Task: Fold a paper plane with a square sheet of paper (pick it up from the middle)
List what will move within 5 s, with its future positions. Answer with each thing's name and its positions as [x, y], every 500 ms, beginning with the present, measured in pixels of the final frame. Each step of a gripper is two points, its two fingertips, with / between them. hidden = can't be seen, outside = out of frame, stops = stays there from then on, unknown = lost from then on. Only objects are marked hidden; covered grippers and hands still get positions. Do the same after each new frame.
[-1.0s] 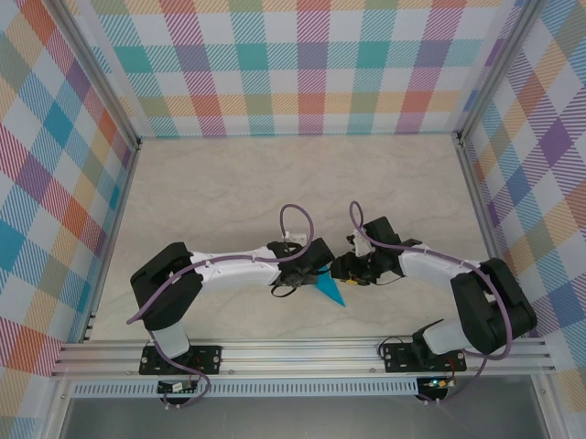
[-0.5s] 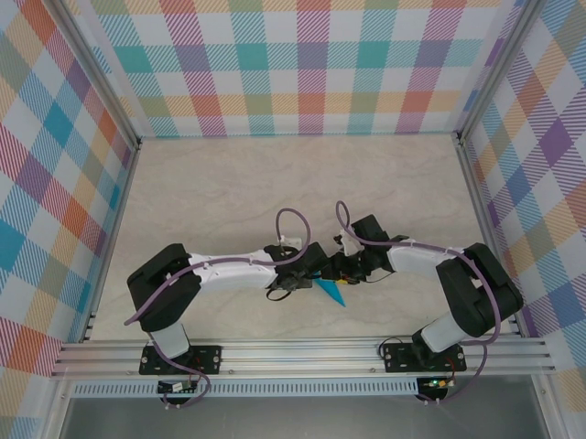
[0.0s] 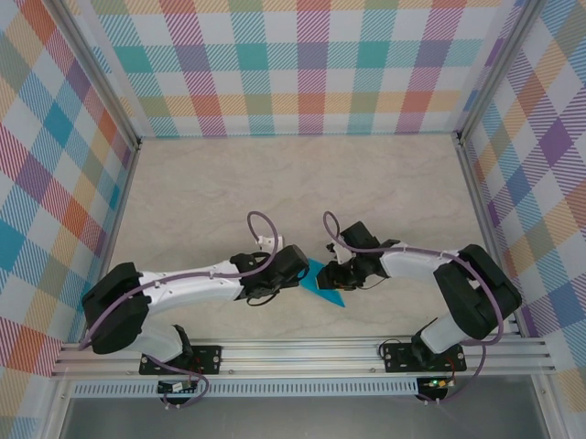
blue paper plane: [320, 280] [322, 264] [324, 249] [323, 235] stops
robot's left gripper: [282, 271]/[289, 270] [271, 270]/[278, 268] [255, 271]/[265, 268] [244, 271]/[255, 267] [241, 270]/[252, 267] [240, 273]/[256, 269] [198, 245]/[231, 235] [170, 231]/[203, 223] [183, 219]/[215, 216] stops
robot's right gripper: [318, 287]/[327, 287] [323, 289]/[326, 288] [332, 267]/[334, 267] [327, 247]/[327, 247] [322, 248]/[329, 247] [331, 229]/[348, 228] [397, 213]/[435, 219] [400, 226]/[433, 231] [384, 213]/[416, 212] [388, 211]/[419, 212] [391, 211]/[422, 213]

